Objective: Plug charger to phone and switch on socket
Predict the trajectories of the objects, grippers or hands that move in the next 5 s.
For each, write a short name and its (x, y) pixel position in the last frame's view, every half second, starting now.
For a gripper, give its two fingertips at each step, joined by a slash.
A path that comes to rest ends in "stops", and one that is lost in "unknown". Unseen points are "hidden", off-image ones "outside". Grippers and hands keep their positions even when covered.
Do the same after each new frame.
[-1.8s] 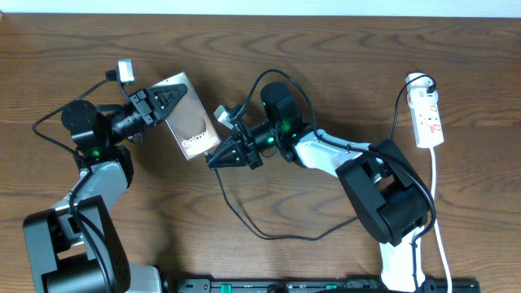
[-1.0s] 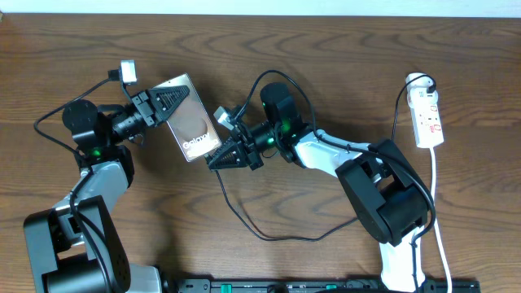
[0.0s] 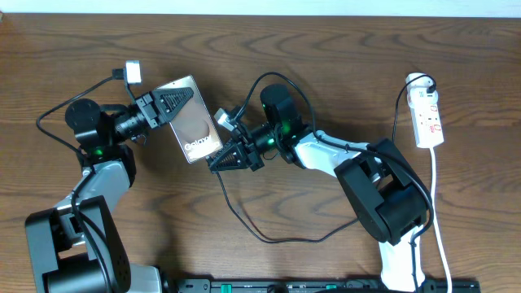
Galaxy smartphone: (190, 119) (188, 116) (185, 113) (185, 112) (185, 112) (184, 112) (184, 112) (183, 112) (185, 126) (164, 127) (144, 128)
black charger cable: (345, 225) (345, 225) (344, 223) (344, 222) (344, 222) (344, 222) (344, 222) (344, 222) (345, 222) (339, 217) (333, 211)
robot's left gripper: (191, 95)/(192, 95) (191, 94)/(191, 94) (189, 89)/(189, 89) (188, 89)/(189, 89) (189, 92)/(190, 92) (190, 96)/(191, 96) (191, 98)/(191, 98) (191, 98)/(192, 99) (193, 112)/(194, 113) (171, 111)/(171, 111) (140, 113)/(140, 113)
robot's right gripper: (211, 167)/(211, 167) (210, 165)/(210, 165) (207, 159)/(207, 159) (206, 158)/(206, 158) (206, 158)/(206, 158) (206, 158)/(206, 158) (205, 158)/(205, 158) (205, 158)/(205, 155) (203, 155)/(201, 137) (203, 154)/(202, 137) (211, 146)/(212, 133)

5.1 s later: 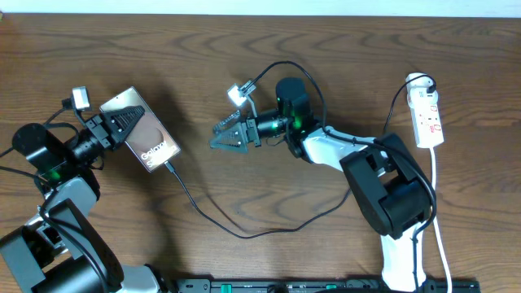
Galaxy smartphone: (140, 129) (142, 131) (153, 149) (152, 168) (152, 173) (152, 174) (153, 173) (155, 172) (157, 172) (159, 171) (161, 170)
black charger cable: (332, 210) (332, 210) (347, 216) (348, 220) (349, 220) (349, 221) (350, 221) (350, 221) stops
robot's left gripper: (140, 113)/(140, 113) (142, 115)/(142, 115) (146, 135)/(146, 134) (140, 159)/(140, 158) (138, 165)/(138, 164) (138, 168)/(138, 164) (137, 170)/(140, 160) (137, 174)/(140, 156) (137, 178)/(141, 157) (140, 184)/(144, 162) (141, 188)/(146, 157)
robot's right gripper: (212, 142)/(215, 131) (248, 119)/(267, 121) (288, 101)/(321, 99) (285, 103)/(319, 100) stops

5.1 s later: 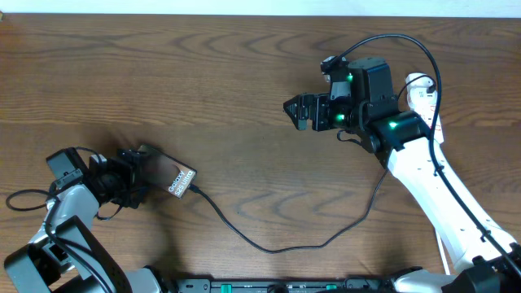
robot's left gripper: (141, 188)/(146, 157) (138, 193)/(147, 162) (132, 149)/(160, 133) (146, 111)/(191, 105) (151, 106)/(197, 102) (151, 107)/(196, 100) stops
robot's right gripper: (286, 106)/(320, 102) (287, 106)/(322, 102) (290, 106)/(325, 102) (291, 108)/(326, 104) (298, 107)/(334, 105) (437, 60)/(480, 70) (462, 88)/(484, 101) (439, 90)/(459, 96) (431, 88)/(456, 94) (416, 94)/(439, 101) (414, 96)/(438, 103)

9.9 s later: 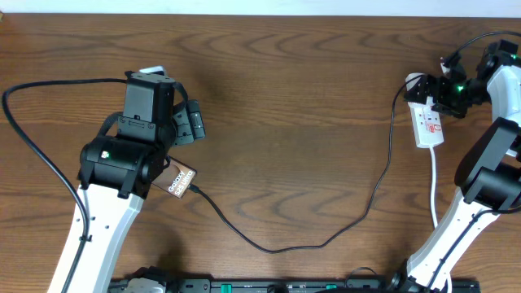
robot's left gripper: (150, 117)/(195, 109) (150, 118)/(195, 111) (150, 119)/(195, 112) (150, 119)/(195, 112) (150, 119)/(195, 112) (149, 120)/(195, 113) (149, 123)/(193, 115) (150, 152)/(189, 142) (139, 166)/(173, 157) (132, 170)/(162, 160) (126, 175)/(159, 163)
robot's right gripper: (405, 98)/(432, 108) (405, 97)/(432, 108) (427, 95)/(461, 111) (466, 73)/(511, 97) stops

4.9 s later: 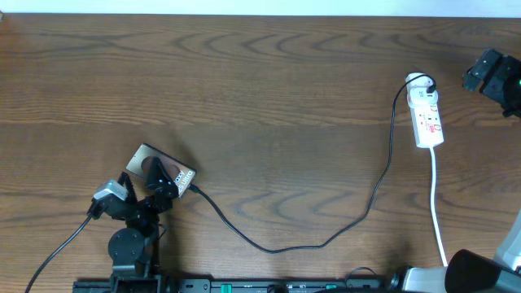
robot's left gripper: (125, 176)/(156, 162) (126, 173)/(165, 165) (124, 171)/(167, 167) (124, 171)/(167, 167) (126, 170)/(170, 168) (130, 169)/(174, 169) stops
robot's right gripper: (468, 73)/(514, 97) (468, 73)/(514, 97) (468, 73)/(514, 97) (468, 73)/(514, 97) (468, 73)/(514, 97) (468, 73)/(514, 97) (468, 73)/(514, 97) (468, 73)/(514, 97) (468, 73)/(514, 97) (474, 67)/outside (439, 39)/(490, 47)

